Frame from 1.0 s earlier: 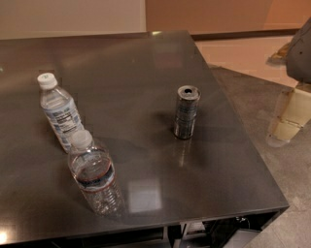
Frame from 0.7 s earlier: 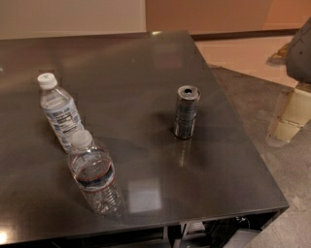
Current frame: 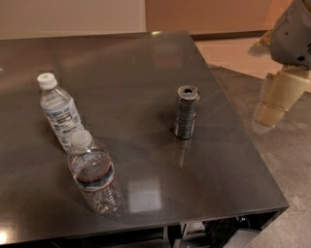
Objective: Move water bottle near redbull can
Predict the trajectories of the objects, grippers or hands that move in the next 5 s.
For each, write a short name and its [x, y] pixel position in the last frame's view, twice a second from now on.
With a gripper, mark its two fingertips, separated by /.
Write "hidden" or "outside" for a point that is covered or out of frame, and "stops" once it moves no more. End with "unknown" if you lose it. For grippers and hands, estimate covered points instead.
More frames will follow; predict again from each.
clear water bottle with red-edged label: [95, 175] [95, 175] [95, 175] [95, 175] [95, 175] [95, 175] [95, 175] [95, 175] [95, 175] [100, 169] [113, 148]
robot gripper: [259, 129]/[250, 51] [225, 124]/[212, 47] [190, 133]/[172, 52] [163, 152]/[138, 66] [138, 174]/[108, 76] [122, 195]/[89, 90] [109, 211]/[78, 105] [101, 209]/[75, 121] [91, 189]/[81, 139] [95, 179]/[87, 132] [110, 154]/[104, 113]

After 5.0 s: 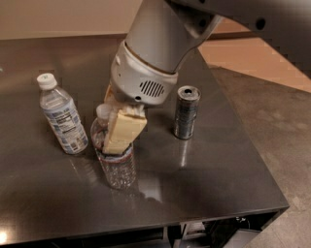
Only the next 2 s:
clear water bottle with red-edged label: [113, 148] [133, 121] [149, 104] [155, 100] [158, 99]
robot gripper: [110, 154]/[104, 113] [129, 125]/[126, 89] [144, 106]/[144, 75] [150, 102]/[151, 72] [154, 100]/[156, 71]

